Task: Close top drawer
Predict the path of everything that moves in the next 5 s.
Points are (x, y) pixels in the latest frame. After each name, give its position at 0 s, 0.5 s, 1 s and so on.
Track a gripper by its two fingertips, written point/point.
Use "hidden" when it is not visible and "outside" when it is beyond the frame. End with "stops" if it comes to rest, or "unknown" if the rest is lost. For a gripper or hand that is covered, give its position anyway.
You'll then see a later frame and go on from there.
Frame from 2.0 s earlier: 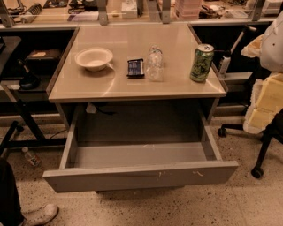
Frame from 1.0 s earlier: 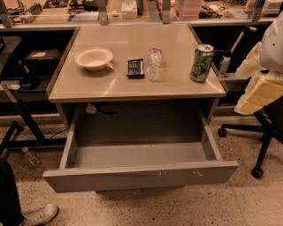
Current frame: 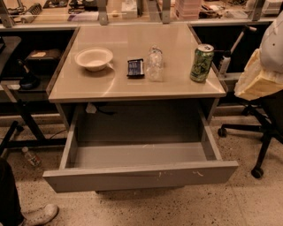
yellow-fingered robot gripper: (236, 89)/(236, 94) (237, 112)/(237, 118) (230, 133)/(231, 139) (220, 152)/(220, 159) (210, 172)/(210, 178) (196, 173)/(196, 179) (187, 172)/(186, 178) (182, 175)/(182, 181) (181, 176)/(180, 182) (181, 176)/(180, 182) (183, 170)/(180, 194)

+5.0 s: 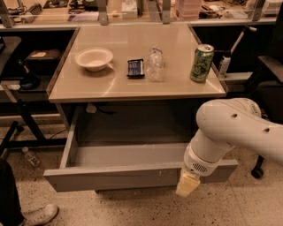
grey top drawer: (141, 147) (140, 134) (140, 132) (140, 132) (140, 132) (140, 132) (140, 132) (139, 130) (139, 127) (139, 124) (138, 121)
yellow-fingered robot gripper: (183, 170)/(180, 194) (186, 159)/(180, 206) (186, 162)/(180, 202) (183, 163)/(179, 190) (180, 165)/(178, 179) (177, 160)/(176, 165) (173, 144)/(173, 149) (173, 143)/(173, 148) (174, 139)/(173, 153) (175, 134)/(172, 160) (176, 129)/(172, 168)

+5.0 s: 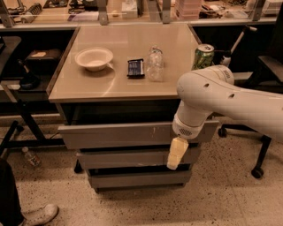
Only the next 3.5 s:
yellow-fingered robot gripper: (176, 129)/(172, 168) (176, 134)/(173, 160) (175, 139)/(174, 152) (173, 142)/(173, 146) (169, 139)/(169, 143) (168, 137)/(168, 141) (169, 137)/(169, 141) (170, 132)/(168, 148)

